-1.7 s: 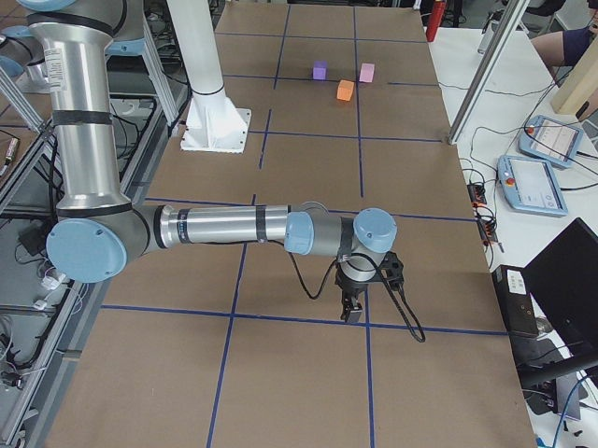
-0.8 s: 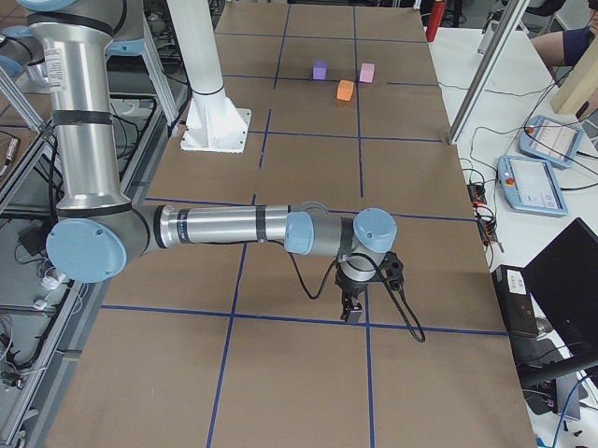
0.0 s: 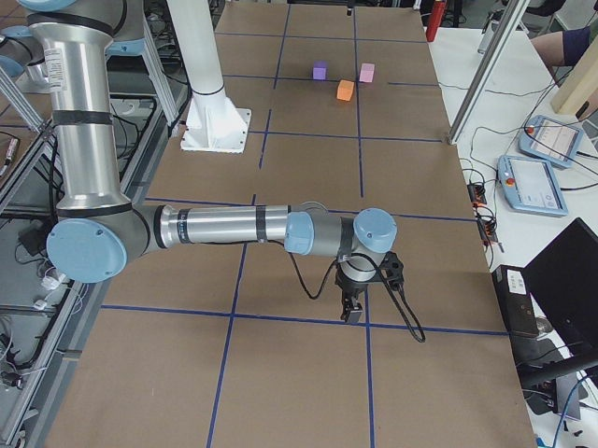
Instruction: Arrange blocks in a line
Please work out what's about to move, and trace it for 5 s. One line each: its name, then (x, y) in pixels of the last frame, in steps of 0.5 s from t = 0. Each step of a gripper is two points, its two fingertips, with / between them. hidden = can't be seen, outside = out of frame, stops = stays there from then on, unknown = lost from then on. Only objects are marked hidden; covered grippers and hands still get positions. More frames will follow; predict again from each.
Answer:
orange block: (345, 91) (345, 91) (345, 91) (345, 91) (345, 91) (345, 91) (345, 91) (345, 91) (345, 91) (352, 69) (356, 51)
robot's left gripper: (345, 13)/(343, 20) (351, 28)/(347, 35) (351, 46)/(347, 54) (347, 62)/(342, 71) (348, 74)/(343, 82) (345, 81)/(340, 90) (343, 84)/(338, 93) (342, 86)/(338, 95) (341, 90)/(338, 96) (351, 72)/(348, 77) (353, 45)/(351, 50)

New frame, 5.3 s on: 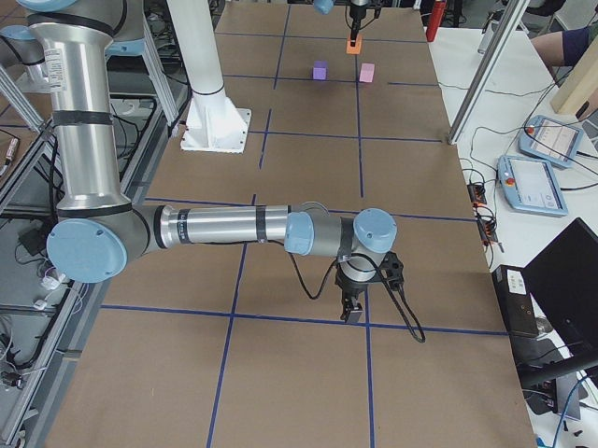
orange block: (354, 45) (348, 55) (343, 65) (342, 70) stops
robot's left gripper: (349, 45)/(347, 50) (341, 55)/(339, 60) (339, 65)/(338, 70) (337, 70)/(335, 74) (336, 70)/(334, 75) (337, 71)/(335, 75) (336, 71)/(335, 75) (336, 71)/(335, 76) (337, 69)/(335, 76) (341, 62)/(340, 70) (350, 40)/(350, 48)

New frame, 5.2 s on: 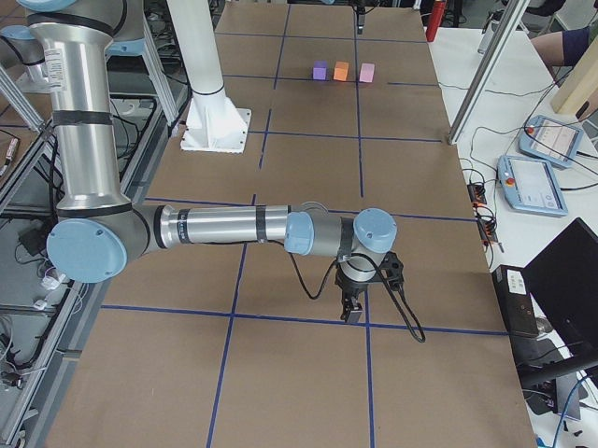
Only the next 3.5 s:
robot's left gripper: (353, 30)/(354, 38) (350, 11)/(352, 18) outside/(343, 6) outside/(336, 1) stops

